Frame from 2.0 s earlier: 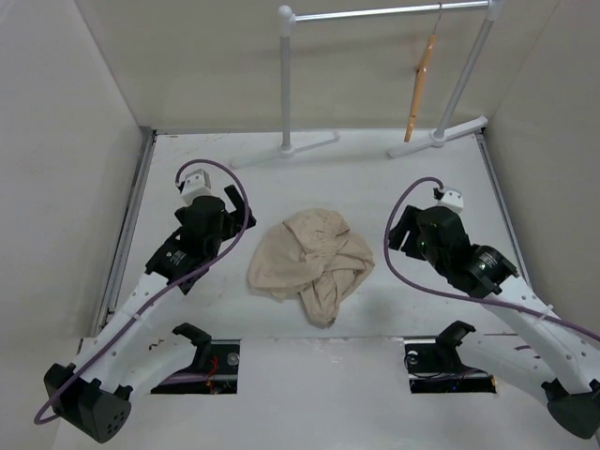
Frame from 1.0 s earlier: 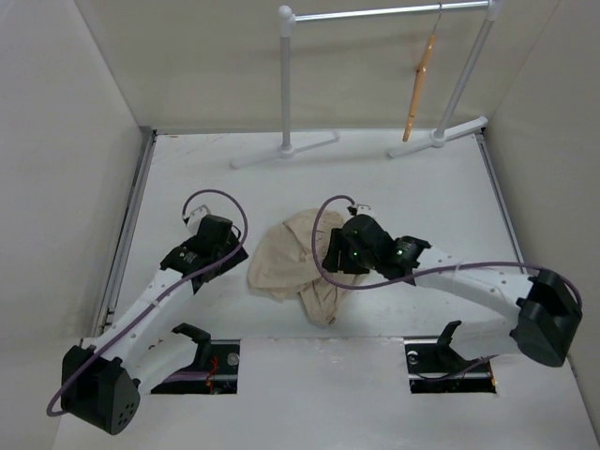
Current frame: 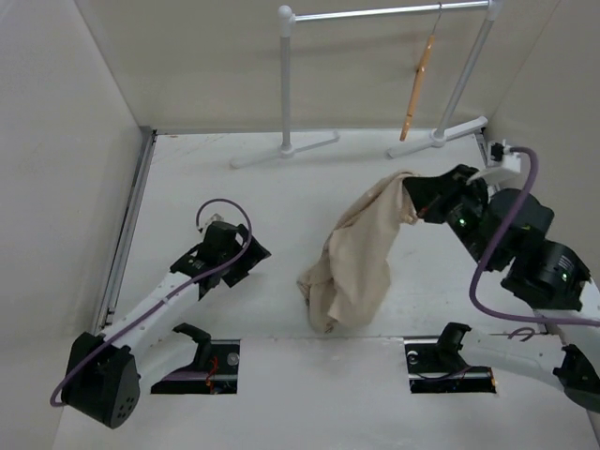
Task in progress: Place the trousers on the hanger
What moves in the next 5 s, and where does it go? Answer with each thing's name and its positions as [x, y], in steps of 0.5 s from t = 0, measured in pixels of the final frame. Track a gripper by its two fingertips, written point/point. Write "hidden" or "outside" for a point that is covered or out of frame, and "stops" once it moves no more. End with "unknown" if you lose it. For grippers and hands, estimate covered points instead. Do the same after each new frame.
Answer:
beige trousers: [357, 256] [389, 260] [391, 255] [327, 248] [348, 294] [345, 296] [345, 296] [345, 296] [337, 285] [300, 233] [292, 247]
robot's left gripper: [248, 271]/[269, 254] [319, 295]/[331, 292] [318, 256]/[319, 256] [191, 205]/[192, 204] [190, 182]/[192, 180] [222, 272]/[235, 261] [232, 277]/[234, 276] [223, 279]/[232, 271] [221, 264]/[222, 263] [146, 152]/[147, 151] [145, 173]/[145, 172]
robot's right gripper: [404, 176]/[404, 176] [426, 191]/[426, 191] [423, 193]/[423, 193] [468, 178]/[468, 178] [431, 199]/[431, 199] [432, 226]/[432, 226] [420, 231]/[420, 231] [419, 229]/[419, 229] [412, 218]/[412, 218] [448, 139]/[448, 139] [453, 243]/[466, 256]

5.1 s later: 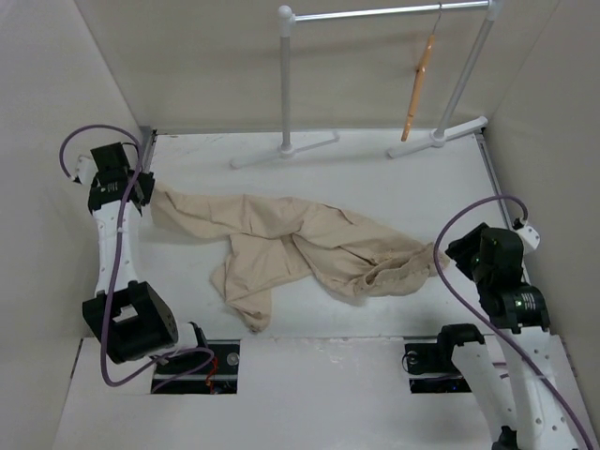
beige trousers: [291, 248] [291, 248] [290, 241] [298, 228] [332, 233] [330, 266] [316, 231] [329, 226] [335, 220] stops
robot's left gripper: [150, 185]/[151, 184] [161, 190]/[161, 189] [173, 186]/[173, 185] [135, 127]/[135, 126] [69, 119]/[69, 118] [156, 144]/[156, 143] [107, 139]/[107, 137] [164, 104]/[165, 101] [248, 229]/[261, 220] [285, 281]/[291, 278] [264, 274]/[269, 271]
robot's right gripper: [452, 243]/[468, 258] [369, 264]/[387, 265] [364, 282]/[372, 282] [447, 202]/[447, 202] [562, 202]/[562, 202] [463, 205]/[463, 205] [488, 190]/[488, 190] [478, 158]/[478, 158] [459, 151]/[459, 151] [454, 158]/[454, 158] [454, 173]/[454, 173]

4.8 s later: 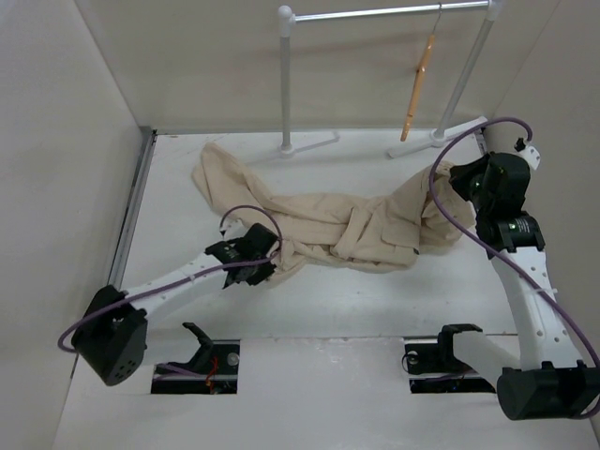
beige trousers: [333, 219] [333, 219] [322, 225] [319, 228] [308, 215] [319, 218] [323, 219] [319, 227] [315, 237] stops
robot's left gripper: [268, 273]/[269, 272] [274, 285]/[281, 282] [175, 198]/[176, 196] [124, 174]/[125, 172] [140, 64]/[141, 62] [174, 200]/[186, 188] [200, 216]/[206, 206] [186, 223]/[186, 223] [163, 277]/[169, 266] [165, 202]/[175, 190] [163, 193]/[173, 183]
robot's right gripper: [455, 168]/[455, 168] [452, 174]/[452, 174] [463, 186]/[463, 186] [470, 199]/[470, 199] [458, 177]/[458, 177] [450, 166]/[450, 166] [447, 167]/[447, 167] [447, 170]/[447, 170] [462, 167]/[462, 167] [454, 166]/[454, 166] [442, 172]/[442, 172]

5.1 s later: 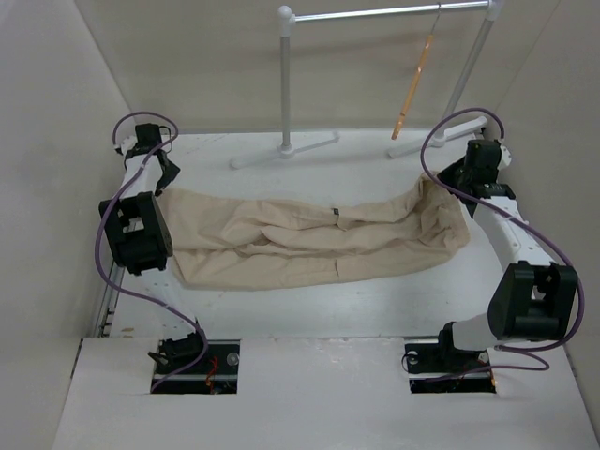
beige trousers: [314, 240] [314, 239] [303, 217] [302, 214] [303, 216] [303, 215] [300, 212] [298, 216] [298, 217] [298, 224] [296, 227]
wooden hanger: [414, 82] [416, 82] [415, 82] [416, 82] [415, 82] [413, 82] [413, 82] [413, 82] [413, 82] [410, 79] [417, 68]
robot's left gripper: [162, 191]/[171, 181] [168, 194]/[169, 193] [126, 160]/[127, 159] [156, 168]/[167, 156] [165, 262]/[173, 247] [169, 264]/[170, 262] [128, 241]/[129, 238] [163, 250]/[171, 238] [266, 219]/[279, 213] [275, 199]/[286, 193] [254, 202]/[266, 195]
robot's right gripper: [441, 175]/[441, 175] [440, 175]/[440, 175] [466, 158]/[466, 158] [455, 149]/[465, 163] [439, 217]/[440, 219] [385, 231]/[394, 237] [396, 228]/[408, 238] [423, 237]/[424, 238] [421, 253]/[428, 261] [446, 254]/[446, 254] [436, 246]/[450, 260]

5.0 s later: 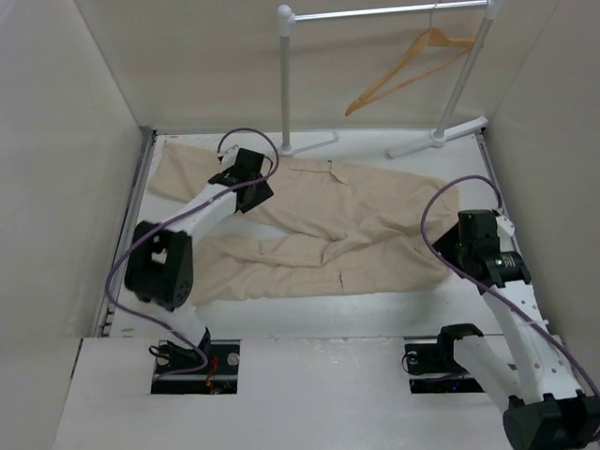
robot's left gripper: [254, 202]/[265, 196] [211, 249]/[224, 237] [221, 247]/[225, 243] [217, 235]/[218, 234] [190, 221]/[199, 209] [153, 263]/[160, 248] [147, 235]/[148, 233] [143, 219]/[150, 206] [147, 271]/[152, 254] [146, 265]/[149, 254] [144, 262]/[144, 258]
robot's right gripper: [436, 246]/[449, 260] [330, 251]/[346, 254] [329, 252]/[337, 254] [336, 222]/[336, 222] [325, 202]/[340, 209] [329, 244]/[334, 245] [339, 249]/[349, 251] [354, 248]/[371, 254] [365, 253]/[370, 254] [424, 252]/[433, 266] [437, 273]/[442, 282]

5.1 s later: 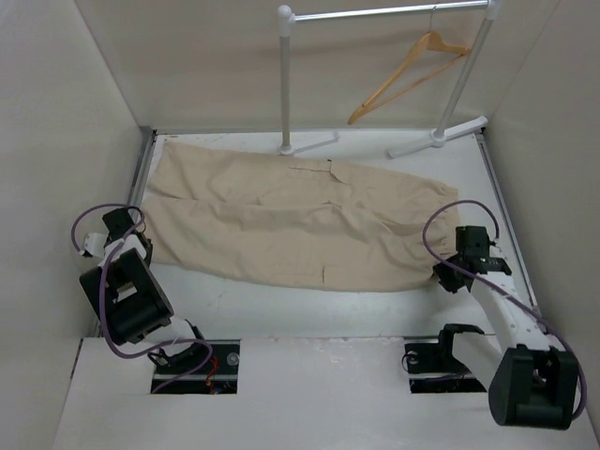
beige trousers: [298, 219] [299, 221] [296, 214] [302, 198] [309, 194] [306, 193] [306, 193] [307, 193] [308, 203] [311, 231] [312, 233]
robot's left gripper: [144, 261]/[144, 258] [124, 256]/[124, 255] [100, 226]/[100, 225] [133, 139]/[133, 138] [156, 128]/[162, 120] [151, 185]/[159, 171] [165, 198]/[169, 183] [166, 187]/[167, 185] [159, 208]/[160, 207] [150, 249]/[154, 238] [169, 206]/[177, 192]
robot's right gripper: [437, 274]/[440, 280] [447, 266]/[447, 266] [446, 241]/[446, 241] [443, 195]/[443, 195] [433, 167]/[439, 174] [419, 189]/[419, 189] [416, 224]/[425, 239] [433, 220]/[435, 225] [448, 220]/[448, 220] [453, 248]/[455, 256] [455, 234]/[462, 257]

